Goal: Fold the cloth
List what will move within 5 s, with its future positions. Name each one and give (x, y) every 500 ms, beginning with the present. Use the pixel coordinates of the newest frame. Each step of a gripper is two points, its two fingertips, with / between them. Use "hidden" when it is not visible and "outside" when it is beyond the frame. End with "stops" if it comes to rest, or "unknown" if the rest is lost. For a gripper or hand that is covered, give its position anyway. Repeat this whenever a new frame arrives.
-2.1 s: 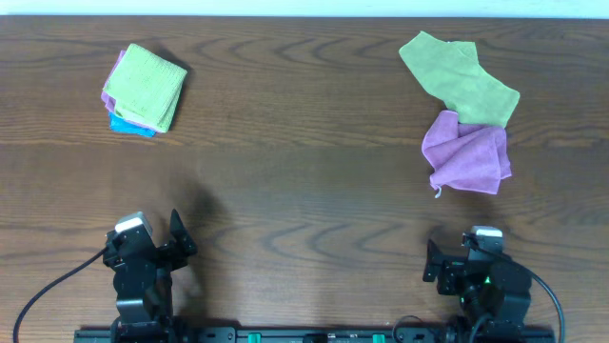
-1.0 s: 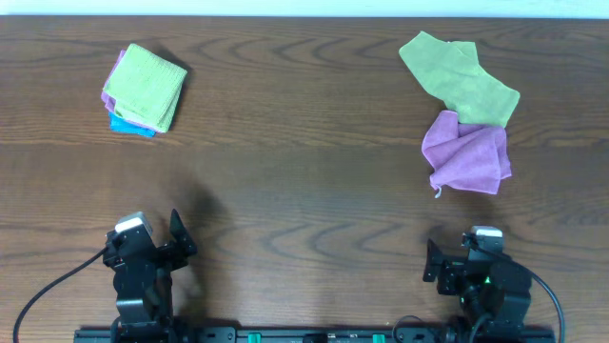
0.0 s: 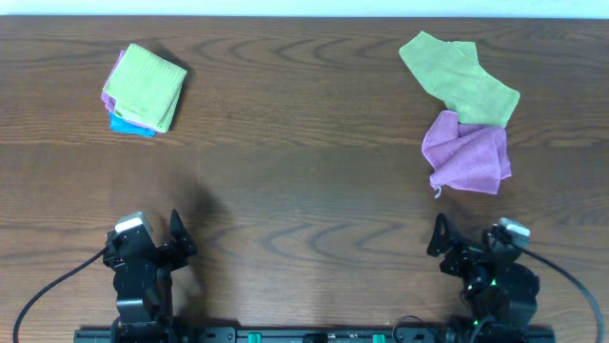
purple cloth: (466, 153) (466, 153) (466, 153) (466, 153) (466, 153) (466, 153) (466, 153) (467, 155) (439, 154) (374, 161) (288, 182)
robot's right gripper: (441, 215)/(481, 230) (444, 187)/(476, 207) (430, 174)/(469, 195) (438, 157)/(486, 171) (408, 176)/(454, 176) (429, 184)/(470, 184) (426, 179)/(467, 180) (449, 188)/(449, 188) (426, 142)/(426, 142) (267, 136)/(267, 136) (349, 125)/(402, 122)

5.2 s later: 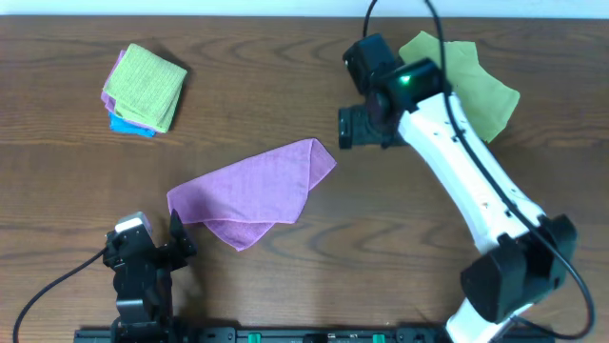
purple cloth: (253, 191) (253, 191) (253, 191) (253, 191) (256, 193) (256, 192) (255, 187) (254, 181) (271, 180) (289, 180) (304, 179)
robot's right gripper: (349, 140)/(398, 137) (295, 201)/(323, 189) (287, 216)/(310, 203) (282, 224)/(301, 211) (296, 219)/(302, 216) (289, 194)/(289, 194) (236, 133)/(249, 127) (273, 128)/(290, 121) (296, 150)/(296, 150) (317, 166)/(317, 166) (366, 186)/(366, 186)

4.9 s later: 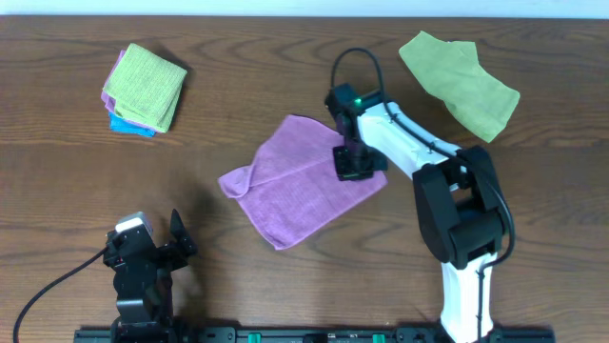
robot's left gripper: (128, 229)/(174, 212) (128, 229)/(174, 212) (128, 229)/(174, 212) (128, 229)/(174, 212) (166, 224)/(205, 213) (195, 224)/(225, 216) (217, 220)/(239, 206) (230, 213)/(244, 189) (242, 208)/(251, 186) (239, 204)/(247, 185) (236, 195)/(239, 186)
robot's right gripper: (360, 181)/(360, 181) (372, 183)/(372, 183) (386, 171)/(439, 169) (415, 241)/(467, 224) (412, 265)/(464, 241) (410, 261)/(462, 236) (407, 251)/(459, 225) (408, 254)/(460, 229) stops

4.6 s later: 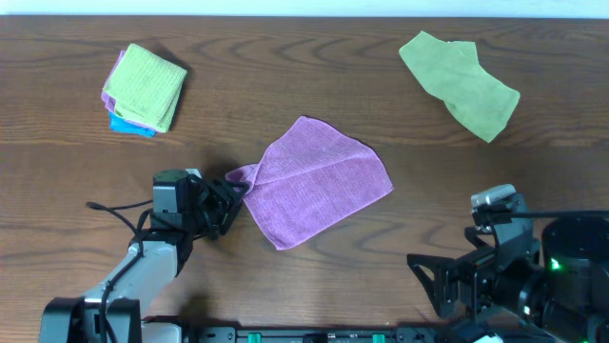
purple cloth: (309, 181) (309, 181) (309, 181) (308, 179) (306, 177) (305, 177) (305, 177) (302, 180) (294, 187) (289, 191) (289, 191)
robot's left gripper: (238, 204)/(246, 186) (235, 194)/(239, 186) (237, 188)/(238, 187) (216, 149)/(221, 139) (228, 180)/(246, 152) (231, 200)/(255, 175) (231, 201)/(256, 176) (231, 200)/(257, 177) (230, 198)/(257, 179) (209, 193)/(247, 181) (197, 226)/(241, 215)
robot's right gripper: (409, 258)/(461, 233) (409, 258)/(461, 233) (409, 258)/(461, 233) (407, 257)/(458, 234) (409, 204)/(409, 204) (360, 167)/(360, 167) (367, 174)/(367, 174) (369, 192)/(369, 192) (348, 227)/(348, 227) (346, 228)/(346, 228) (356, 224)/(376, 223)

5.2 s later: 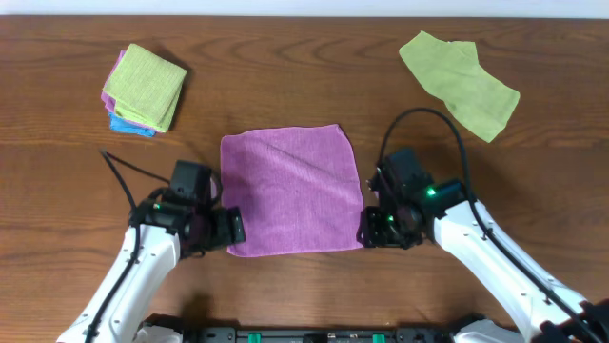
purple cloth: (289, 191) (289, 191) (289, 191) (290, 191) (299, 198) (306, 206) (308, 197) (309, 187) (310, 175) (310, 177) (310, 180)
robot's left gripper: (201, 243)/(242, 232) (221, 251)/(253, 239) (229, 252)/(252, 240) (242, 246)/(243, 245) (243, 249)/(244, 248) (240, 248)/(241, 248) (240, 208)/(241, 208) (256, 164)/(257, 164) (251, 163)/(252, 163) (238, 185)/(255, 175) (244, 171)/(244, 170)
robot's right gripper: (358, 238)/(378, 238) (354, 237)/(380, 240) (353, 233)/(377, 237) (356, 238)/(361, 240) (360, 255)/(360, 255) (373, 247)/(373, 247) (372, 222)/(372, 222) (367, 181)/(367, 181) (369, 171)/(369, 171) (358, 186)/(381, 194) (367, 167)/(367, 167)

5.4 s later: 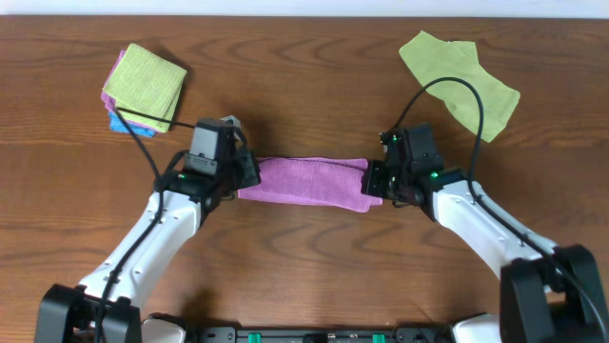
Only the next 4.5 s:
purple cloth: (310, 182) (310, 181) (310, 181) (309, 190) (308, 195) (308, 195) (308, 195) (324, 194) (336, 193) (342, 191)
robot's left gripper: (252, 165)/(253, 165) (251, 170)/(252, 170) (264, 182)/(264, 182) (257, 194)/(257, 194) (255, 202)/(256, 202) (256, 201)/(257, 201) (257, 201)/(258, 201) (261, 200)/(262, 199) (238, 187)/(239, 187) (228, 198)/(229, 198)
robot's right gripper: (363, 179)/(363, 179) (366, 177)/(366, 177) (367, 177)/(367, 177) (369, 191)/(369, 191) (366, 195)/(367, 195) (395, 163)/(428, 170) (367, 188)/(390, 197) (351, 201)/(353, 202) (407, 183)/(407, 183) (356, 185)/(356, 185)

